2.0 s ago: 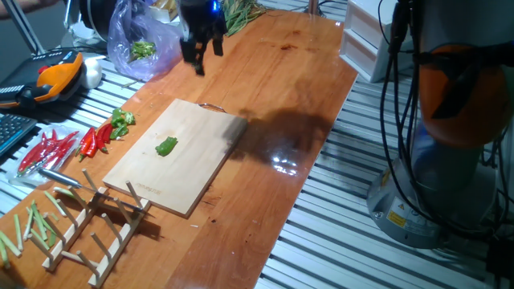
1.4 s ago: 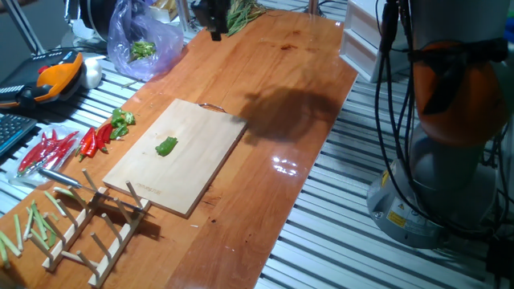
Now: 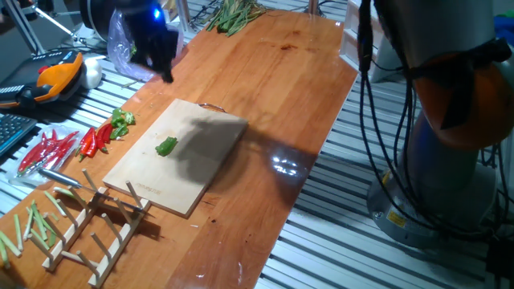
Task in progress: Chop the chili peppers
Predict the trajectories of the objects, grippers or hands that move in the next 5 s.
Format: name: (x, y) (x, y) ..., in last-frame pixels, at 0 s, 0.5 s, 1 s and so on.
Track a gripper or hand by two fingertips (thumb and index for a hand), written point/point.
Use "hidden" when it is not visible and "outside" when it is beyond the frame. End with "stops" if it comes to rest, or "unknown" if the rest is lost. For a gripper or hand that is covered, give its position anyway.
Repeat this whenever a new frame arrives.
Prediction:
gripper: (167, 82)/(167, 82) (151, 98)/(151, 98) (137, 111)/(137, 111) (137, 111)/(137, 111) (137, 110)/(137, 110) (135, 111)/(135, 111) (100, 120)/(100, 120) (81, 151)/(86, 144) (74, 176)/(83, 164) (75, 191)/(89, 171) (85, 194)/(98, 175)

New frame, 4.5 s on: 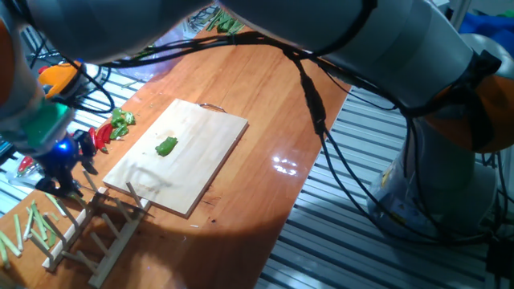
steel cleaver: (96, 197) (96, 197) (96, 197) (96, 197) (99, 196) (101, 190) (103, 170) (107, 149) (116, 132) (128, 124) (132, 125)
gripper: (75, 191)/(89, 171) (85, 194)/(98, 175) (87, 197)/(100, 179) (91, 196)/(99, 185) (95, 192)/(97, 188) (95, 185)/(96, 184) (89, 168)/(90, 167) (93, 146)/(94, 145) (98, 118)/(99, 117) (122, 117)/(123, 117) (120, 118)/(121, 118)

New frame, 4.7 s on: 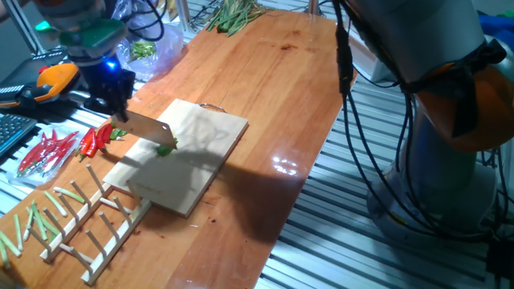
steel cleaver: (133, 124) (132, 126) (132, 126) (135, 120) (138, 115) (146, 115) (156, 116) (158, 128) (159, 135) (160, 138) (160, 141)
human hand: outside outside outside outside outside outside (34, 4)/(38, 9) (39, 5)/(43, 10) (43, 6)/(47, 11) stops
gripper: (123, 118)/(124, 117) (119, 121)/(120, 121) (119, 123)/(119, 122) (118, 122)/(119, 122) (122, 114)/(122, 113) (138, 104)/(139, 103) (145, 111)/(146, 110) (146, 123)/(147, 122) (147, 130)/(148, 129) (147, 132)/(148, 131) (148, 135)/(148, 134)

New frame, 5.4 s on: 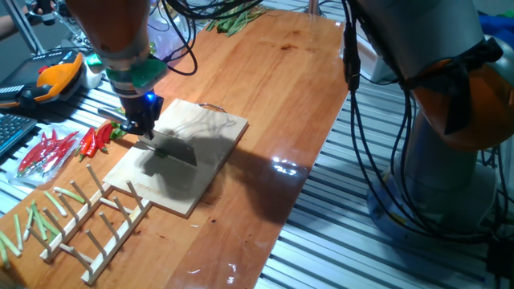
steel cleaver: (160, 142) (161, 144) (162, 145) (159, 142) (157, 136) (160, 140) (160, 142) (161, 144) (161, 142) (162, 137) (169, 135)
gripper: (147, 136)/(148, 136) (145, 138)/(146, 137) (149, 139)/(149, 139) (146, 137)/(146, 136) (144, 131)/(145, 130) (146, 134)/(146, 133) (150, 139)/(150, 138) (152, 142)/(152, 141) (147, 137)/(147, 136) (148, 130)/(149, 129) (158, 125)/(158, 125)

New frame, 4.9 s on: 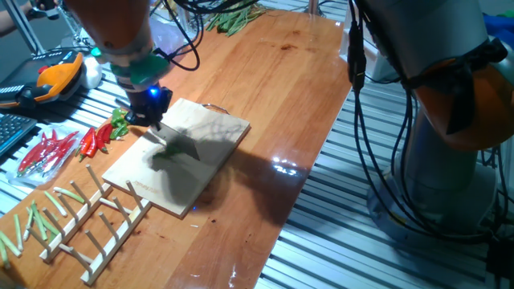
steel cleaver: (168, 135) (171, 133) (169, 133) (168, 133) (166, 134) (165, 137) (163, 141) (163, 145) (165, 149) (164, 149) (160, 147)
human hand: (47, 4)/(51, 9) (51, 2)/(55, 6) (52, 1)/(56, 5) (53, 1)/(57, 4) (53, 1)/(58, 5) (54, 2)/(59, 6) stops
gripper: (156, 126)/(157, 126) (160, 123)/(161, 122) (160, 121)/(161, 121) (161, 118)/(162, 118) (163, 124)/(164, 124) (164, 127)/(165, 127) (164, 128)/(165, 128) (165, 129)/(166, 129) (166, 133)/(167, 133) (166, 133)/(167, 133) (161, 130)/(162, 130)

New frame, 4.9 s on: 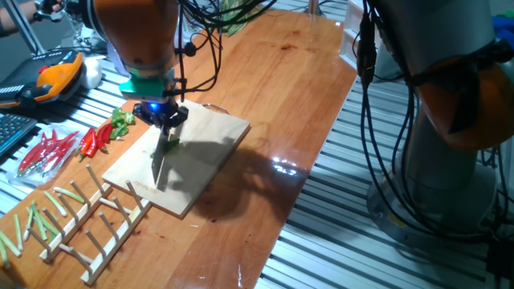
steel cleaver: (161, 148) (157, 145) (158, 147) (160, 142) (164, 140) (166, 144) (167, 140) (168, 138) (169, 138) (169, 140) (169, 144)
gripper: (162, 130)/(163, 130) (159, 129)/(160, 129) (159, 130)/(160, 130) (160, 126)/(161, 126) (167, 124)/(168, 124) (166, 127)/(167, 127) (166, 128)/(167, 128) (167, 122)/(168, 122) (170, 122)/(170, 122) (171, 124)/(172, 124) (170, 127)/(171, 127)

